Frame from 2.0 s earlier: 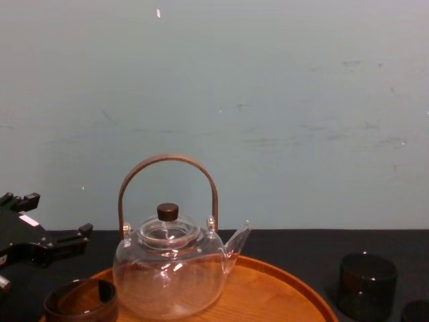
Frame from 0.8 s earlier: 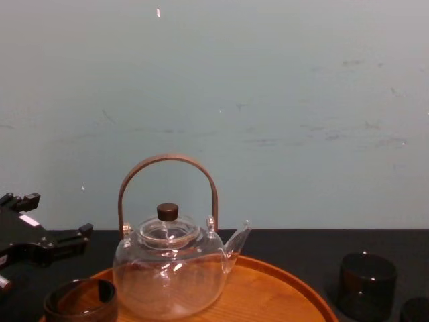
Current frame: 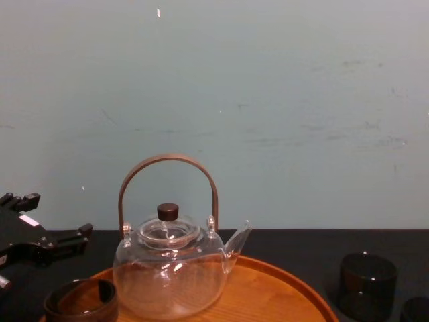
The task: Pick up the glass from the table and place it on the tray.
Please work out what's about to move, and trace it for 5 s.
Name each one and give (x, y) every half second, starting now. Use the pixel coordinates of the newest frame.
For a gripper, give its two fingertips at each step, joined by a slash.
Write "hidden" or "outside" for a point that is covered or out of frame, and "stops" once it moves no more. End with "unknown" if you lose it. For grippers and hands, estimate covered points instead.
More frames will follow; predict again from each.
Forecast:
dark tinted glass: (417, 313) (412, 301) (347, 285) (302, 295) (257, 305) (238, 312) (231, 315) (227, 317) stops
right gripper: outside (385, 315)/(425, 284) (316, 297)/(358, 264) (272, 308)/(313, 279) (229, 320)/(269, 293) (208, 321)/(249, 309) (201, 321)/(242, 317) (198, 321)/(242, 319) (196, 321)/(242, 321) (195, 321)/(244, 318) (200, 321)/(248, 300)

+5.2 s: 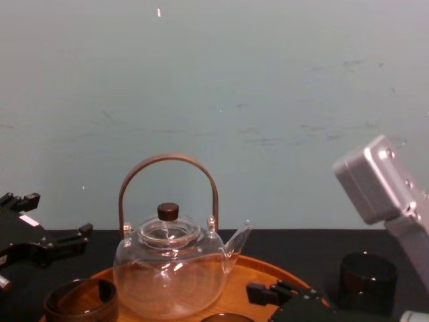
dark tinted glass: (367, 286) (367, 286) (367, 286) (367, 286) (367, 286) (367, 286) (367, 286) (366, 286) (365, 286) (364, 285) (364, 276)
right gripper: (202, 321)/(250, 293) (241, 306)/(289, 270) (289, 290)/(338, 251) (366, 276)/(413, 249) (392, 276)/(428, 253) (382, 277)/(424, 256) (357, 282)/(405, 262) (352, 281)/(398, 262) (344, 282)/(387, 264) (340, 282)/(384, 265) (340, 273)/(383, 256)

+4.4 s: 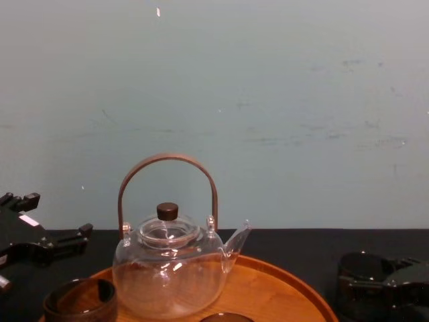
dark tinted glass: (365, 286) (364, 278) (363, 270) (354, 263) (316, 262) (278, 260) (268, 266) (265, 273) (262, 281) (259, 290) (259, 290)
right gripper: (340, 284)/(384, 266) (340, 275)/(383, 258) (340, 267)/(382, 250) (332, 260)/(374, 242) (295, 260)/(335, 239) (257, 261)/(296, 237) (247, 267)/(286, 241) (244, 274)/(284, 247) (242, 280)/(282, 251) (243, 274)/(284, 245) (260, 244)/(302, 217)

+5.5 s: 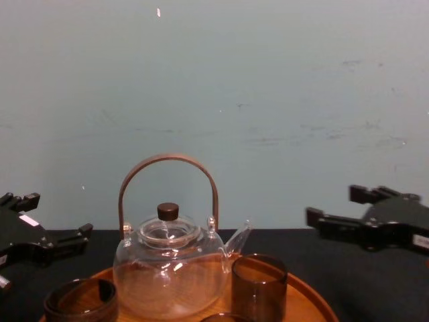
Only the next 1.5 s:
right gripper: (309, 217)/(352, 193) (358, 225)/(400, 200) (391, 237)/(428, 210) (392, 240)/(428, 213)

